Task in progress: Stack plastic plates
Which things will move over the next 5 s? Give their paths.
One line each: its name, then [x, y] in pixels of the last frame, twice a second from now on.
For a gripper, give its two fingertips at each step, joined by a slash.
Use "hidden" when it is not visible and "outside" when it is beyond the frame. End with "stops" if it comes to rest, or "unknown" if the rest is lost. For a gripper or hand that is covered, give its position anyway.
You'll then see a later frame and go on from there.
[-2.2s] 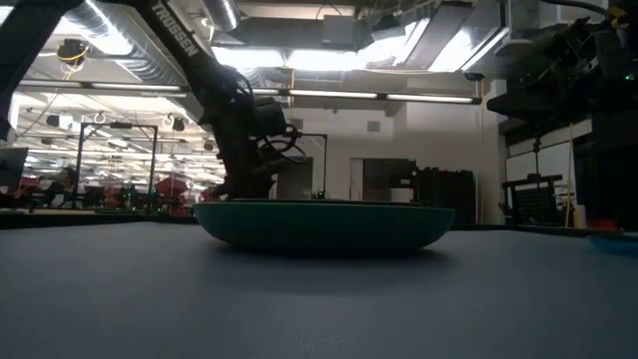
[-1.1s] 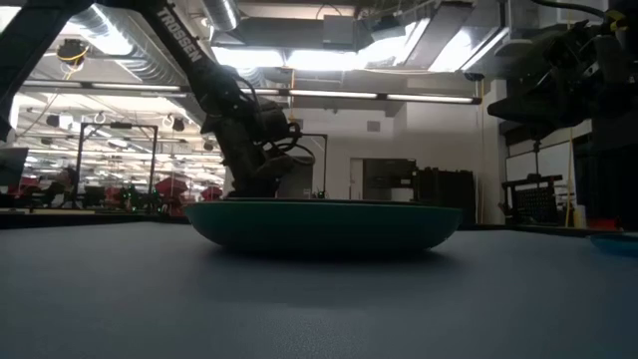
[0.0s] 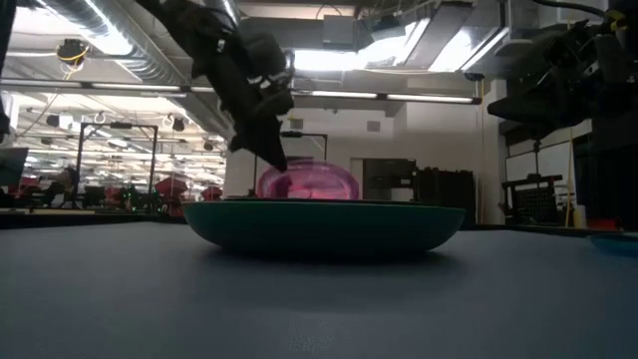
translucent pink plate: [308, 186] [313, 171] [318, 159] [322, 171] [324, 185] [322, 193] [321, 197] hidden hidden hidden hidden
robot's left gripper: [284, 171]/[284, 171] [281, 159]/[281, 159] [293, 149]/[293, 149] [302, 153]/[302, 153] [299, 175]/[299, 175] [303, 184]/[303, 184] [293, 181]/[298, 174] [299, 141]/[300, 138] [316, 106]/[315, 96] [299, 112]/[296, 104] [299, 112]/[296, 104]
robot's right gripper: [495, 110]/[495, 110] [495, 110]/[495, 110] [495, 110]/[495, 110] [495, 110]/[495, 110] [495, 110]/[495, 110] [494, 110]/[494, 110] [495, 108]/[494, 111] [509, 81]/[501, 93] [513, 77]/[506, 93] [546, 124]/[543, 134] [635, 215]/[635, 217]

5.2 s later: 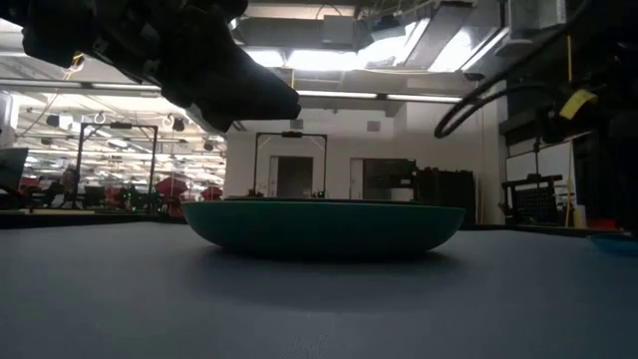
translucent blue plate: [620, 244] [620, 244] [618, 244] [599, 238] [555, 223] [455, 149] [365, 99] [334, 163] [330, 187] [328, 195] hidden
robot's left gripper: [299, 112]/[296, 104] [299, 112]/[296, 104] [298, 113]/[296, 104] [299, 112]/[296, 104] [299, 112]/[296, 104] [291, 95]/[287, 85] [186, 61]/[173, 45] [162, 80]/[147, 64] stops
robot's right gripper: outside outside [635, 261]/[636, 253] outside [599, 223]/[599, 223] [486, 119]/[486, 119] [401, 56]/[401, 56] [373, 134]/[373, 134] [372, 183]/[372, 183] [375, 187]/[373, 186] [385, 142]/[374, 141]

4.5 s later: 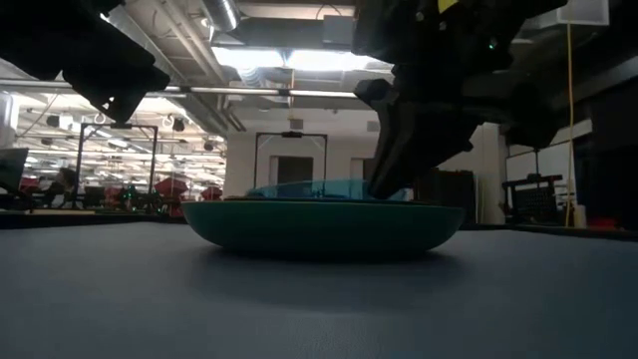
robot's left gripper: [165, 81]/[151, 65] [165, 81]/[151, 65] [173, 65]/[160, 47] [177, 40]/[164, 18] [164, 32]/[148, 8] [170, 36]/[156, 13] [175, 39]/[163, 18] stops
robot's right gripper: [375, 187]/[373, 186] [385, 142]/[374, 141] [636, 36]/[590, 67] outside outside outside outside outside outside outside outside

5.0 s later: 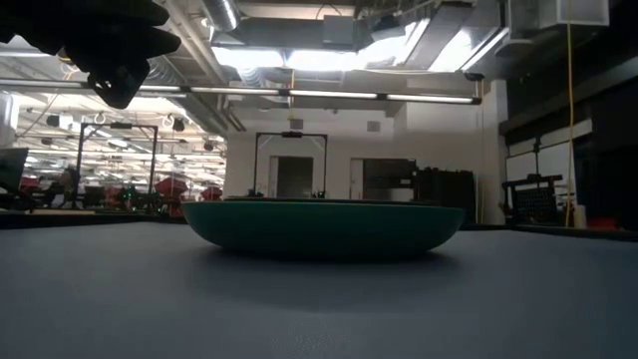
translucent pink plate: hidden hidden hidden hidden [560, 32] [361, 85] [342, 160] [330, 191] hidden hidden hidden
robot's left gripper: [176, 40]/[165, 19] [176, 41]/[165, 19] [176, 39]/[163, 16] [176, 39]/[163, 17] [180, 41]/[168, 20] [184, 44]/[174, 24] [186, 48]/[176, 28] [184, 47]/[173, 27] [178, 43]/[165, 22] [228, 26]/[219, 12] [215, 91]/[215, 91]
robot's right gripper: outside outside outside outside [570, 61]/[570, 61] [384, 96]/[384, 96] [369, 169]/[369, 169] [358, 191]/[358, 191] [350, 184]/[355, 193] [382, 93]/[383, 103] [439, 81]/[438, 81]

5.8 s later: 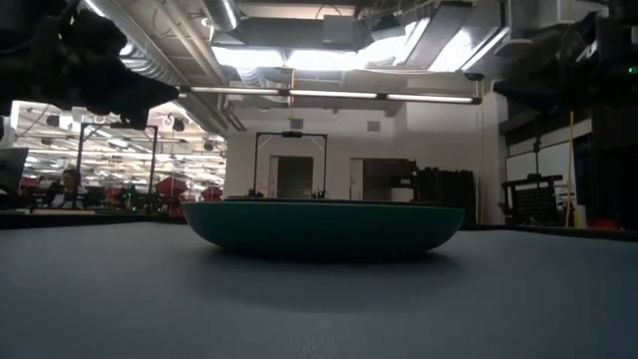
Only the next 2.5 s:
robot's left gripper: [178, 93]/[177, 93] [170, 85]/[169, 85] [162, 123]/[161, 123] stops
robot's right gripper: [502, 83]/[501, 83] [503, 104]/[502, 105] stops

